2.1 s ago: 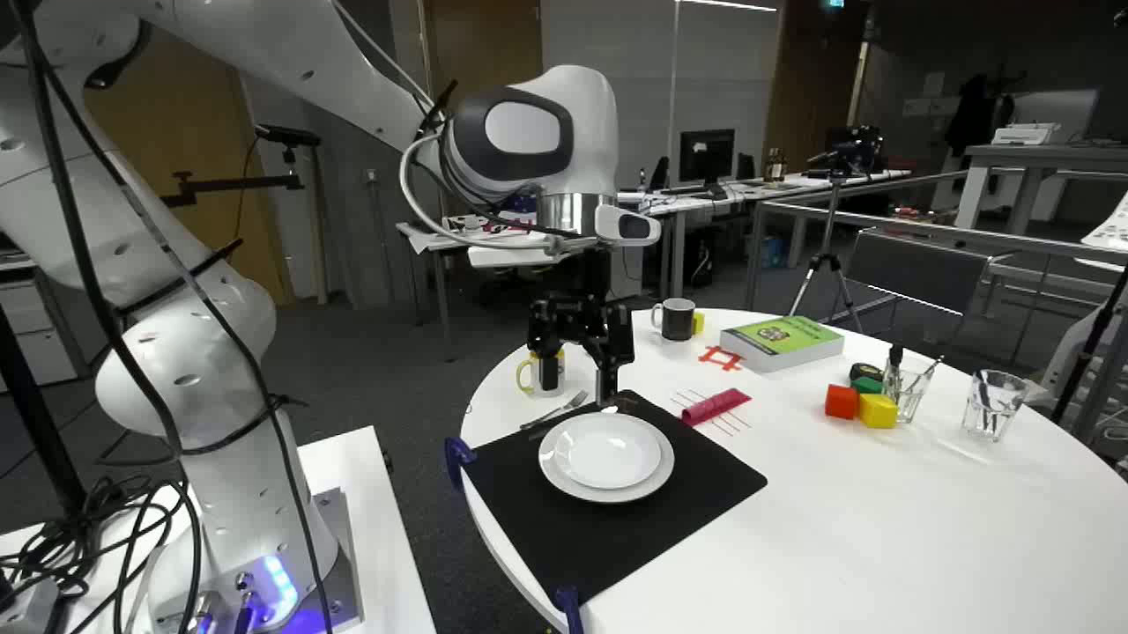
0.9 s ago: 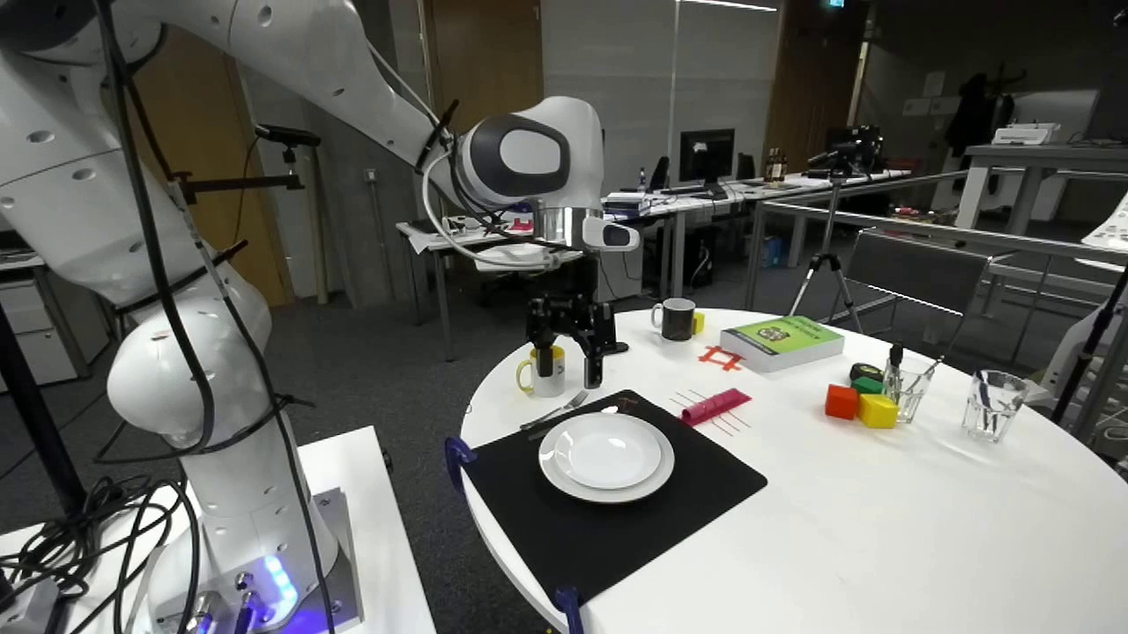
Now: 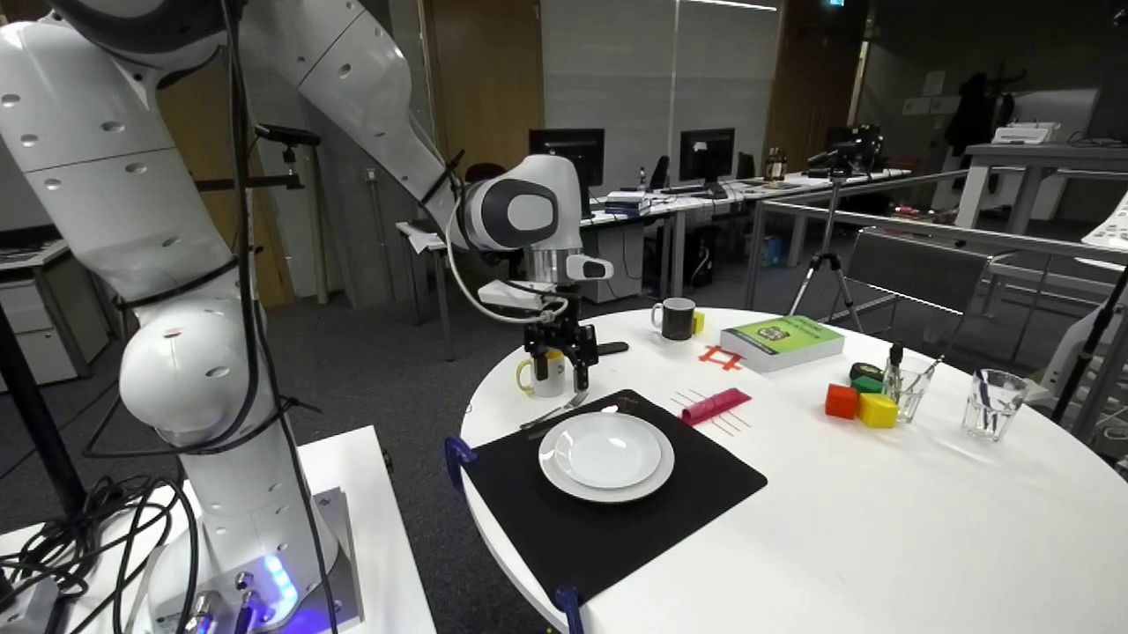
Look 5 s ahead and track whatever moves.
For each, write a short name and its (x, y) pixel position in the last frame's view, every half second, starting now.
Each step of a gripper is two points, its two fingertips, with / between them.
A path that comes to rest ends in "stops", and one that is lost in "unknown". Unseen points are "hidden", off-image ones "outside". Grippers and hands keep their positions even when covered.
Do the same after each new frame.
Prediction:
gripper: (583, 392)/(546, 380) (562, 401)/(538, 382) (570, 392)/(547, 372) (569, 393)/(546, 372) (561, 397)/(540, 375) (564, 406)/(543, 383) (564, 412)/(545, 391) (565, 417)/(545, 395) (566, 412)/(545, 391) (564, 409)/(544, 390) (559, 417)/(541, 399)

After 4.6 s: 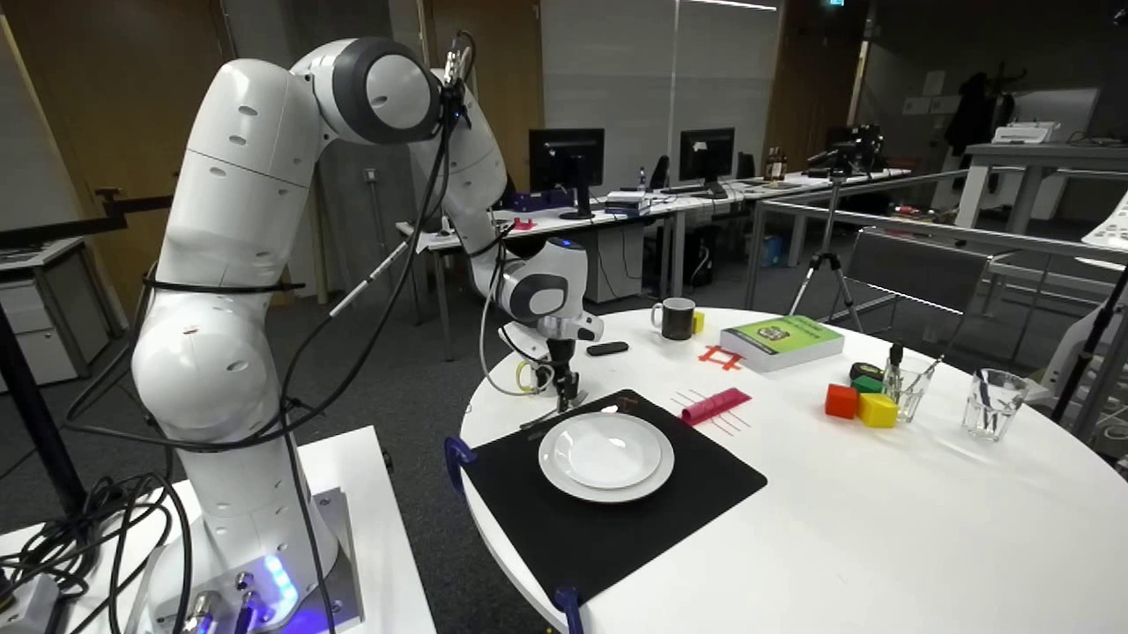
silver fork: (555, 410) (555, 410) (555, 411) (555, 412) (555, 412) (559, 402) (564, 390) (565, 380) (566, 374) (565, 378) (564, 388)
gripper: (563, 410)/(543, 391) (560, 419)/(542, 401) (567, 417)/(556, 407) (563, 411)/(562, 410) (564, 411)/(562, 410) (568, 403)/(566, 402) (571, 389)/(569, 388) (571, 377)/(569, 376) (575, 368)/(573, 366) (574, 376)/(573, 374) (572, 390)/(571, 388)

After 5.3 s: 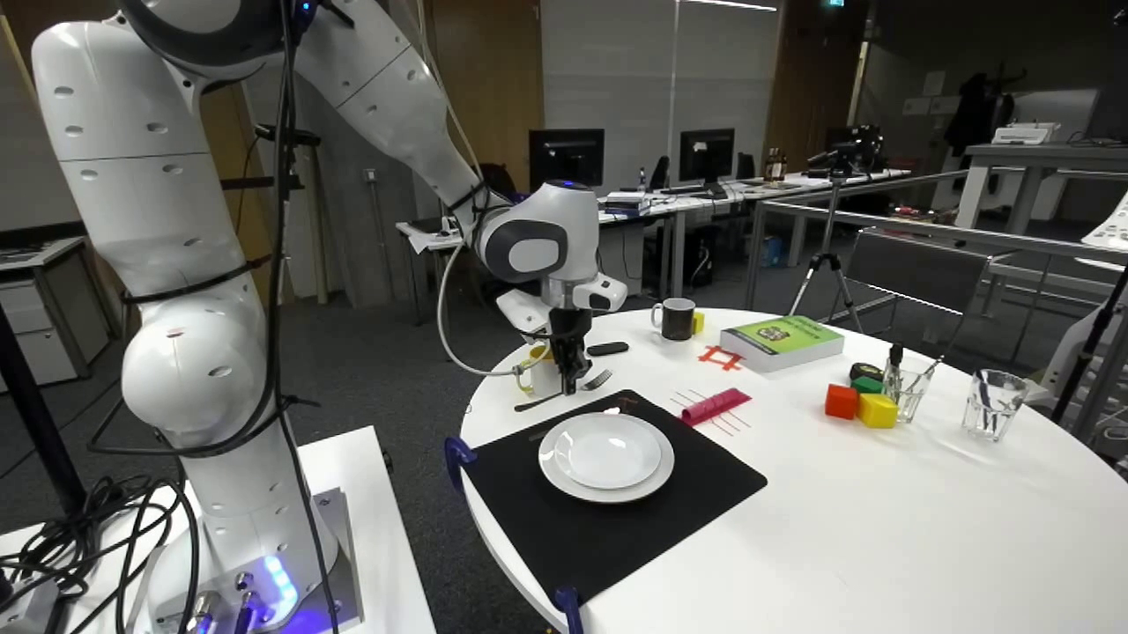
silver fork: (564, 393) (568, 405) (572, 417) (575, 429) (578, 440) (578, 440) (578, 442) stops
gripper: (571, 393)/(570, 392) (573, 402)/(571, 401) (581, 416)/(580, 414) (587, 429)/(585, 427) (585, 442)/(583, 441) stops

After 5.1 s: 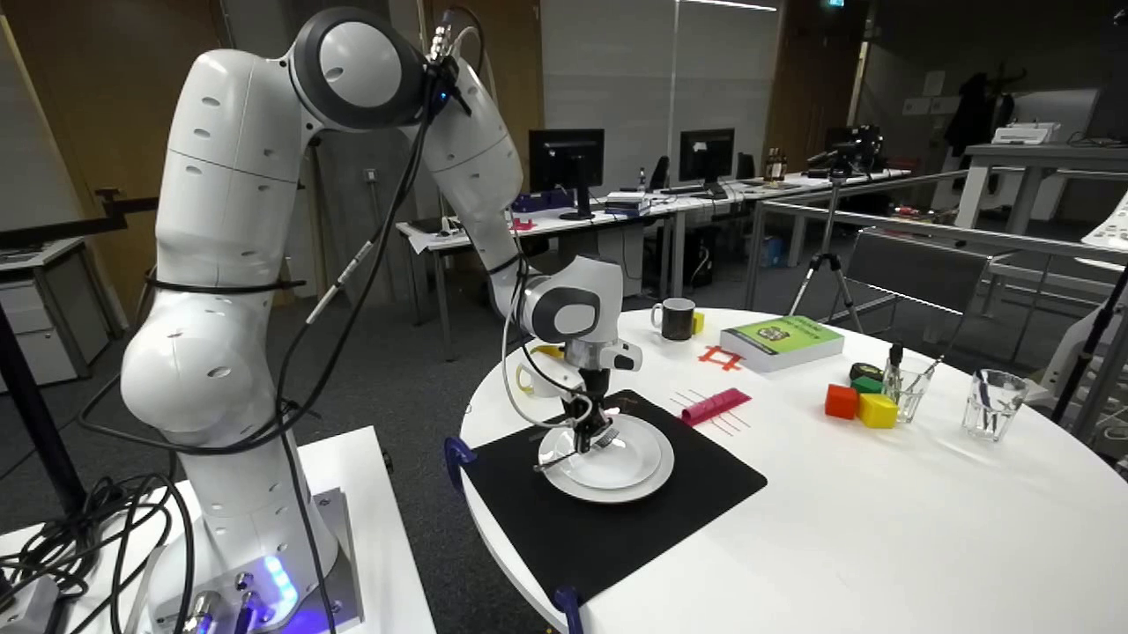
gripper: (584, 452)/(582, 450) (590, 457)/(579, 449) (599, 459)/(573, 439) (596, 456)/(566, 434) (579, 445)/(551, 423) (556, 432)/(533, 407) (540, 429)/(527, 404) (535, 429)/(530, 404) (534, 437)/(533, 411) stops

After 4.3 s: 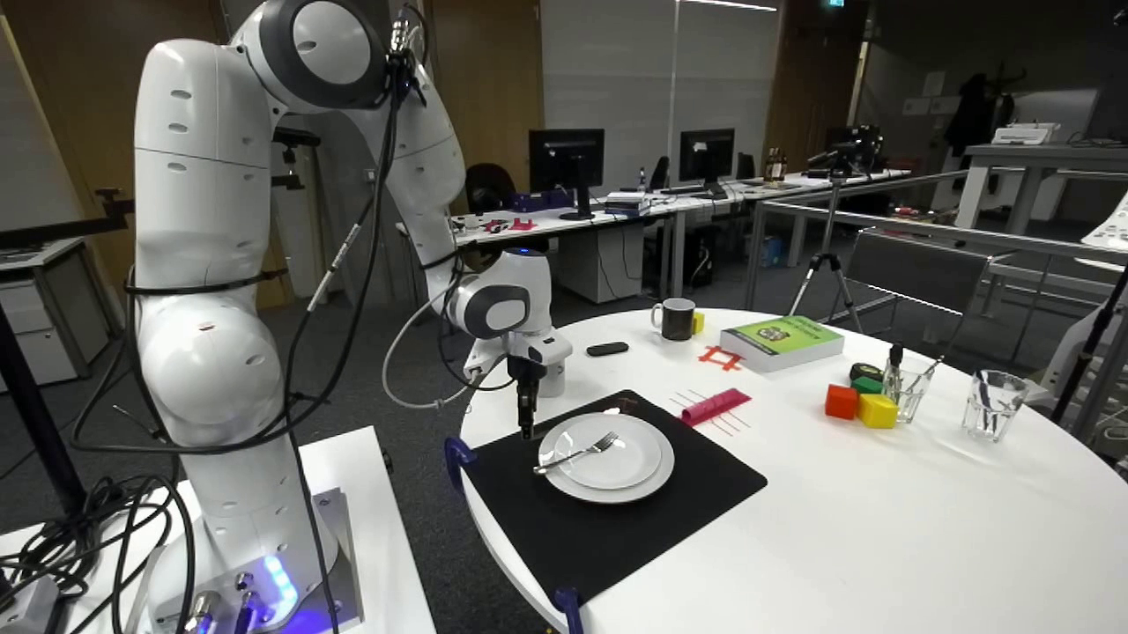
gripper: (530, 437)/(532, 411) (529, 439)/(531, 413) (532, 437)/(538, 410) (530, 442)/(537, 415) (532, 445)/(538, 418) (534, 448)/(540, 421) (535, 450)/(541, 424) (539, 449)/(543, 431) stops

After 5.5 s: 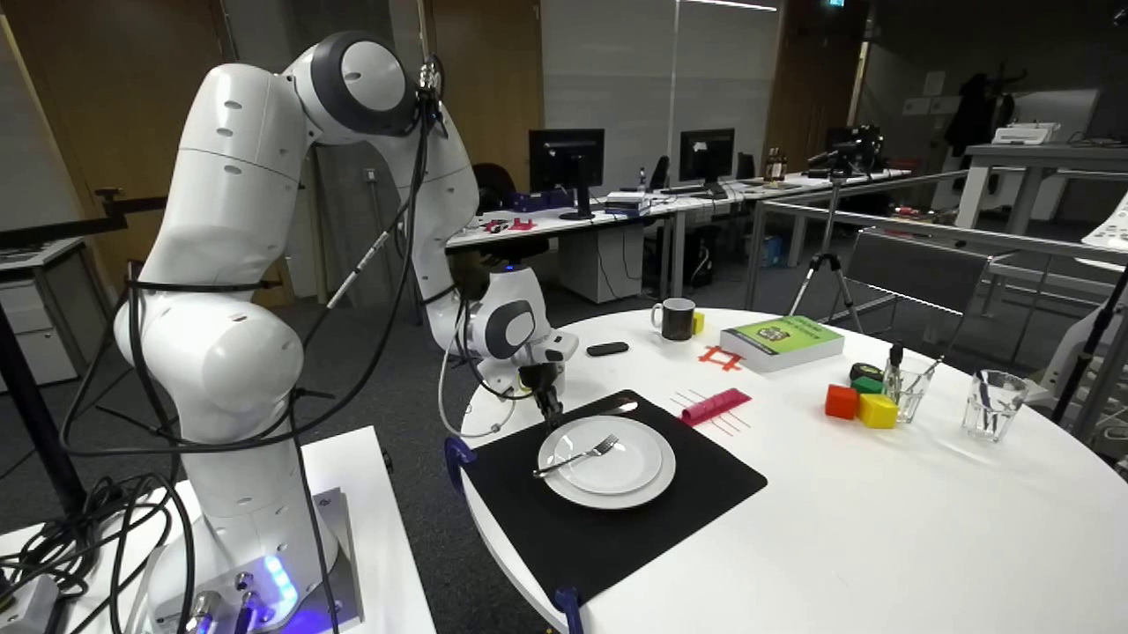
silver table knife: (587, 419) (584, 414) (580, 411) (578, 408) (578, 400) (578, 392) (584, 403) (590, 413) (596, 419) stops
gripper: (557, 431)/(554, 427) (556, 429)/(552, 426) (553, 426)/(549, 423) (553, 424)/(549, 421) (553, 416)/(549, 413) (550, 408)/(546, 405) (555, 419)/(551, 416) (563, 430)/(559, 426) stops

